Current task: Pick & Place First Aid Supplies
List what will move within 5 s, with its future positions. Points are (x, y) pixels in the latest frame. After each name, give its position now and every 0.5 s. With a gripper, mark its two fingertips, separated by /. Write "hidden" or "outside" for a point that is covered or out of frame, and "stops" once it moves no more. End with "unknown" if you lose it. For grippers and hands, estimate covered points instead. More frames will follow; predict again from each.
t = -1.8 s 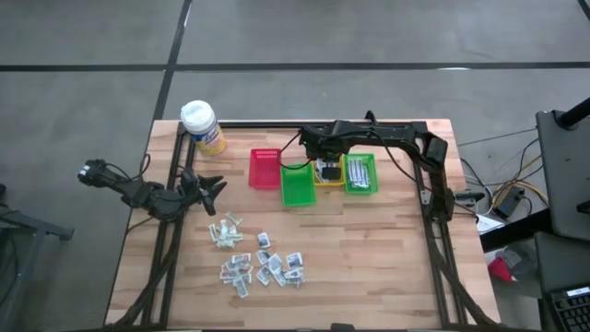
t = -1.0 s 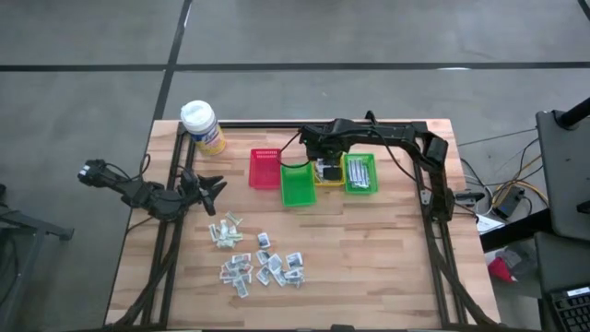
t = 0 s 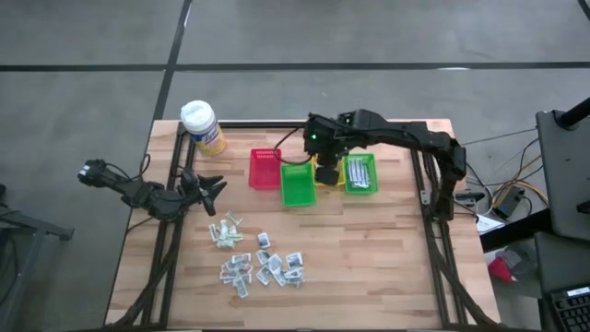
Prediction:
robot's right gripper: (319, 161)/(320, 157) (316, 201)/(316, 197) (306, 225)/(306, 222) (301, 246)/(299, 243) (302, 253)/(301, 250) (292, 268)/(292, 265) (292, 269)/(291, 266) (293, 264)/(293, 261) (298, 262)/(301, 256) stops

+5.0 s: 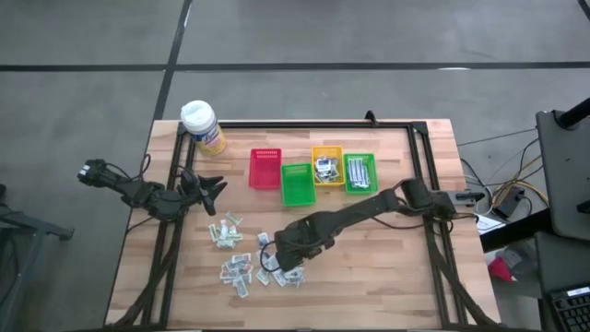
small white sachet: hidden hidden (301, 259) (309, 251) hidden (314, 242) (316, 239) (317, 239) (320, 238) (322, 226) hidden
robot's right gripper: (297, 261)/(304, 258) (296, 265)/(302, 262) (305, 255)/(309, 252) (311, 246)/(315, 244) (314, 240)/(319, 236) (312, 238)/(320, 233) (317, 237)/(323, 232) (318, 236)/(320, 234) (322, 233)/(322, 233) (318, 224)/(318, 224) (320, 190)/(320, 190)

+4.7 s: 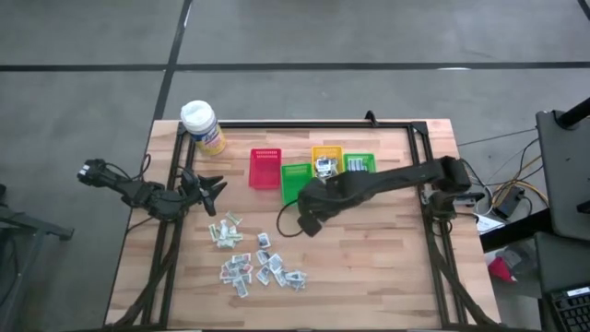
small white sachet: (322, 219) hidden hidden hidden hidden (329, 168) stops
robot's right gripper: (317, 212)/(317, 212) (323, 177)/(323, 177) (327, 158)/(327, 158) (336, 136)/(336, 136) (336, 136)/(336, 136) (335, 151)/(335, 151) (330, 162)/(330, 162) (330, 164)/(330, 164) (327, 166)/(330, 164) (323, 159)/(328, 156) (311, 172)/(313, 169)

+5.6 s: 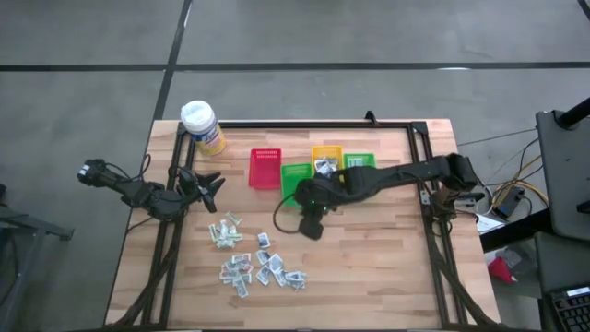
robot's left gripper: (219, 175)/(224, 180) (219, 175)/(224, 180) (222, 177)/(225, 182) (230, 203)/(229, 210) (246, 225)/(245, 233) (253, 231)/(252, 239) (262, 235)/(261, 243) (263, 232)/(263, 240) (258, 235)/(263, 240) stops
robot's right gripper: (301, 213)/(302, 210) (277, 232)/(277, 229) (259, 238)/(259, 233) (268, 238)/(268, 233) (281, 230)/(281, 227) (298, 219)/(298, 217) (316, 214)/(316, 212) (328, 210)/(328, 208) stops

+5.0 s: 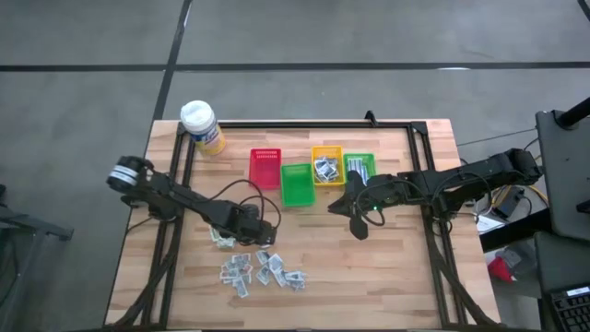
small white sachet: (264, 240) (264, 240) hidden (289, 195) (294, 180) (299, 167) (300, 165) (301, 163) stops
robot's left gripper: (258, 239)/(265, 240) (258, 239)/(261, 240) (265, 227)/(265, 227) (282, 197)/(282, 197) (289, 172)/(289, 172) (294, 159)/(294, 159) (294, 157)/(294, 157) (294, 157)/(294, 157) (294, 157)/(294, 157) (294, 157)/(294, 157) (290, 153)/(296, 159)
robot's right gripper: (328, 210)/(328, 208) (328, 210)/(328, 208) (328, 210)/(328, 208) (327, 210)/(327, 207) (323, 194)/(324, 190) (319, 174)/(323, 165) (308, 169)/(312, 160) (299, 162)/(304, 153) (302, 159)/(303, 156) stops

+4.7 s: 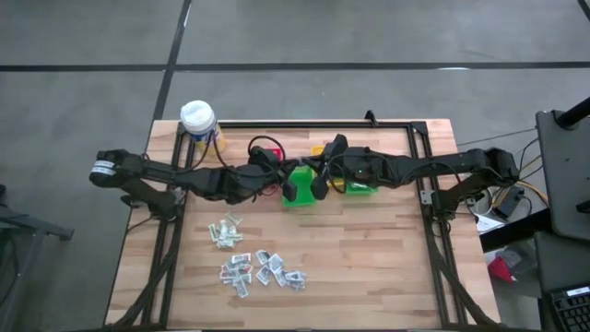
small white sachet: (301, 162) (307, 161) (318, 166) (325, 166) (326, 166) (326, 167) (326, 167) hidden (326, 167) stops
robot's left gripper: (294, 157)/(295, 158) (284, 151)/(294, 161) (255, 158)/(265, 167) (239, 165)/(250, 173) (240, 169)/(247, 177) (234, 165)/(241, 173) stops
robot's right gripper: (304, 158)/(304, 158) (310, 158)/(310, 158) (323, 159)/(323, 159) (328, 154)/(328, 154) (325, 166)/(325, 166) (325, 169)/(325, 169) (324, 168)/(328, 165) (320, 162)/(323, 157) (314, 196)/(314, 189) (311, 235)/(310, 227) (310, 271)/(307, 264)

